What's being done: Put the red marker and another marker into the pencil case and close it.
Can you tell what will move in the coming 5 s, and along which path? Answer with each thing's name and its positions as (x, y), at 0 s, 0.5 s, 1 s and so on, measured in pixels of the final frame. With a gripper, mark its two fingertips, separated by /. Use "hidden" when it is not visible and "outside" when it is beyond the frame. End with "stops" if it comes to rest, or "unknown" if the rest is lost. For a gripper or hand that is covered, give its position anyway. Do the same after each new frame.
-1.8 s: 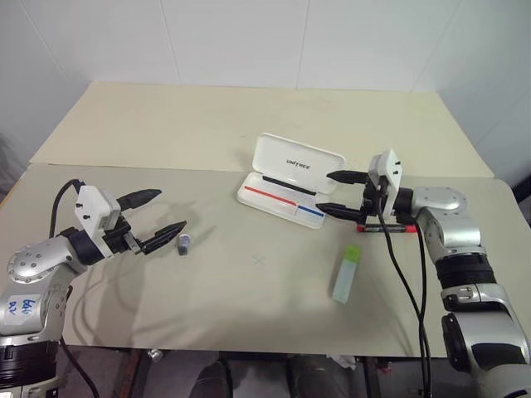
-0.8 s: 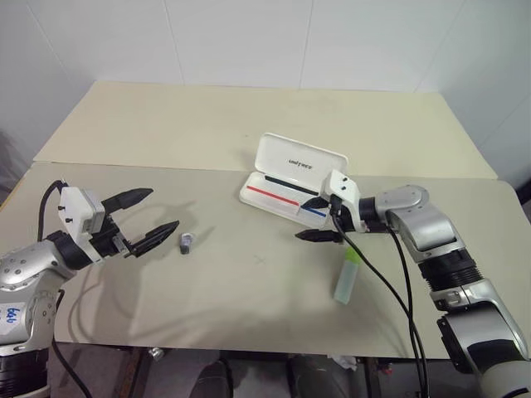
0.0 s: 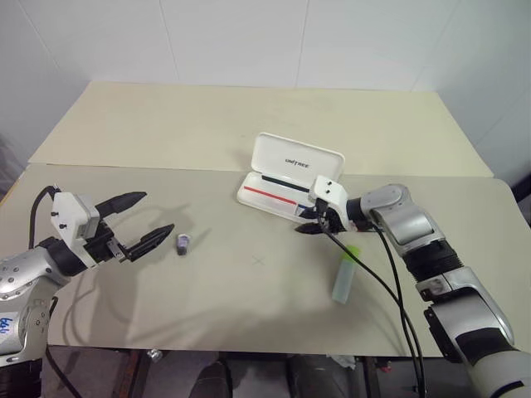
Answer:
white pencil case: (291, 180) (280, 181) (273, 207) (265, 234) (264, 238) stops
left gripper: (147, 193)/(174, 225) (147, 193)/(175, 225) (145, 194)/(174, 225) (142, 194)/(172, 225) (148, 197)/(176, 227) (160, 198)/(186, 229) (174, 198)/(196, 230) (180, 201)/(201, 233) (184, 204)/(205, 237) (187, 206)/(208, 240) (187, 206)/(209, 240)
right gripper: (299, 216)/(295, 230) (294, 218)/(290, 225) (295, 244)/(293, 251) (296, 270)/(296, 277) (291, 266)/(296, 291) (292, 264)/(301, 302) (298, 260)/(307, 303) (314, 239)/(321, 280) (332, 215)/(336, 251) (349, 195)/(352, 228) (362, 203)/(368, 235)

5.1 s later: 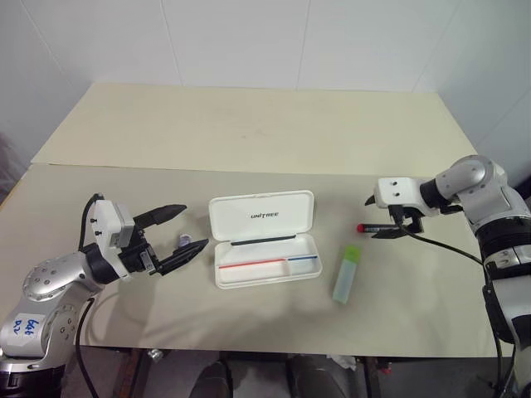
red and black marker: (388, 229) (384, 226) (361, 201) (339, 176) (302, 168) (289, 230) (274, 249) (266, 246) stops
left gripper: (187, 206)/(209, 240) (186, 208)/(208, 240) (185, 206)/(207, 239) (184, 205)/(207, 238) (186, 204)/(208, 238) (185, 208)/(206, 241) (180, 216)/(202, 248) (178, 218)/(200, 250) (178, 215)/(200, 248) (178, 213)/(200, 245) (182, 211)/(204, 243)
right gripper: (364, 205)/(371, 237) (366, 218)/(369, 236) (347, 192)/(347, 206) (329, 167)/(325, 177) (293, 159)/(291, 170) (273, 226)/(277, 237) (256, 248)/(261, 258) (248, 245)/(253, 254) (250, 242)/(255, 255) (262, 234)/(270, 264) (310, 222)/(316, 259)

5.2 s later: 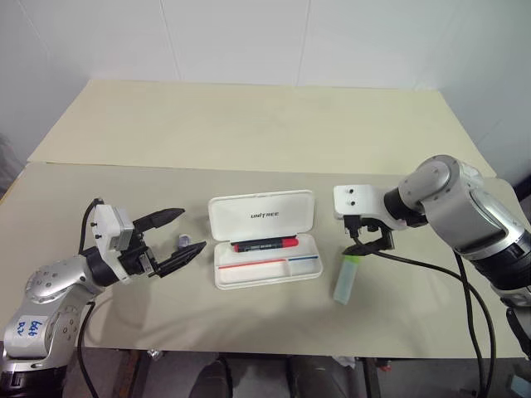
green highlighter: (347, 274) (347, 274) (347, 274) (347, 274) (347, 274) (347, 275) (350, 276) (346, 274) (322, 258) (311, 242) (291, 252)
right gripper: (339, 217)/(342, 254) (344, 227)/(352, 265) (332, 234)/(358, 266) (336, 263)/(370, 284) (340, 271)/(374, 286) (337, 271)/(368, 284) (340, 274)/(363, 283) (336, 273)/(353, 279) (312, 253)/(325, 265) (303, 236)/(311, 253) (283, 245)/(291, 262)

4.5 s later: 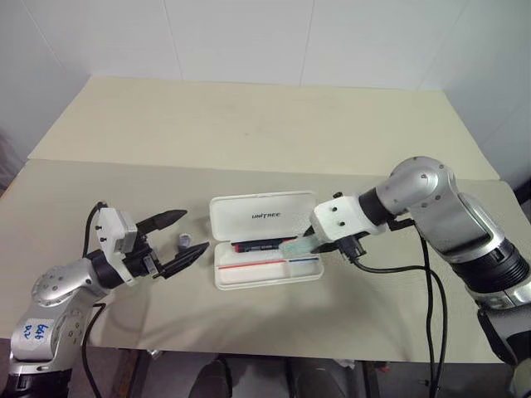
green highlighter: (311, 242) (291, 252) (272, 263) (258, 269) (252, 270) (246, 269) (251, 273) (251, 272) stops
left gripper: (187, 211)/(209, 243) (188, 213)/(209, 245) (189, 214)/(210, 246) (189, 217)/(210, 249) (187, 216)/(208, 249) (186, 217)/(207, 249) (185, 218)/(207, 250) (173, 217)/(200, 244) (182, 224)/(209, 240) (184, 226)/(211, 240) (193, 226)/(220, 239)
right gripper: (303, 236)/(311, 253) (283, 245)/(291, 262) (264, 254)/(270, 271) (251, 261)/(256, 277) (247, 262)/(252, 279) (241, 261)/(246, 278) (241, 246)/(253, 283) (234, 221)/(253, 269) (248, 154)/(253, 205) (279, 149)/(273, 188) (290, 174)/(285, 213)

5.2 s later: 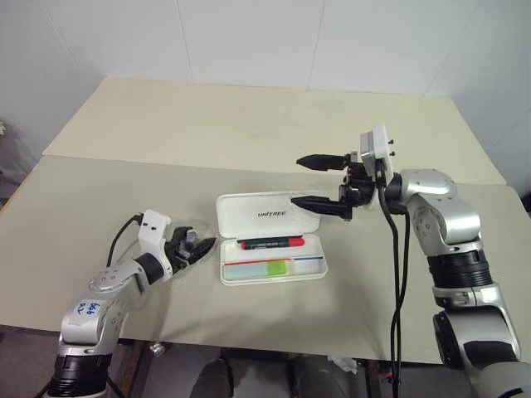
small purple-gray stationery item: (191, 240) (194, 240) (193, 216) (227, 191) (269, 209) (312, 236) (320, 252) (320, 266) stops
left gripper: (192, 227)/(217, 238) (194, 231)/(207, 235) (194, 207)/(206, 213) (235, 184)/(240, 194) (277, 203)/(281, 213) (318, 231)/(323, 241) (326, 246)/(332, 258) (325, 243)/(335, 274) (324, 216)/(338, 254) (282, 165)/(301, 203) (218, 161)/(227, 176)
right gripper: (296, 162)/(290, 200) (305, 152)/(295, 189) (309, 159)/(301, 197) (326, 180)/(327, 220) (341, 198)/(344, 238) (354, 216)/(357, 255) (357, 216)/(358, 254) (357, 214)/(356, 252) (358, 210)/(357, 248) (359, 205)/(357, 240) (359, 198)/(356, 233)

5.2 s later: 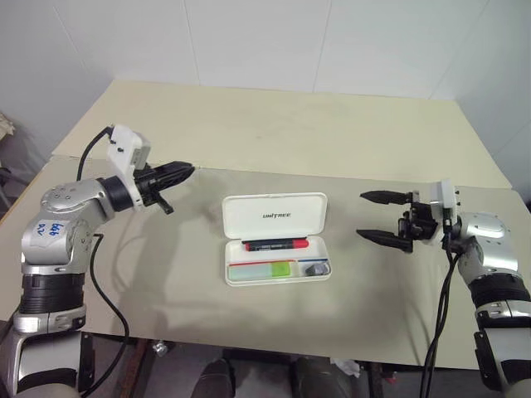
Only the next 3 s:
white pencil case: (278, 238) (278, 238) (275, 239) (278, 254) (279, 260) stops
left gripper: (192, 164)/(195, 168) (209, 184)/(212, 187) (239, 203)/(240, 207) (261, 245)/(262, 249) (267, 262)/(268, 269) (258, 245)/(261, 260) (248, 228)/(254, 251)
right gripper: (359, 195)/(356, 231) (361, 194)/(357, 231) (363, 195)/(358, 231) (376, 191)/(371, 227) (378, 189)/(374, 226) (371, 184)/(369, 222) (365, 180)/(363, 218)

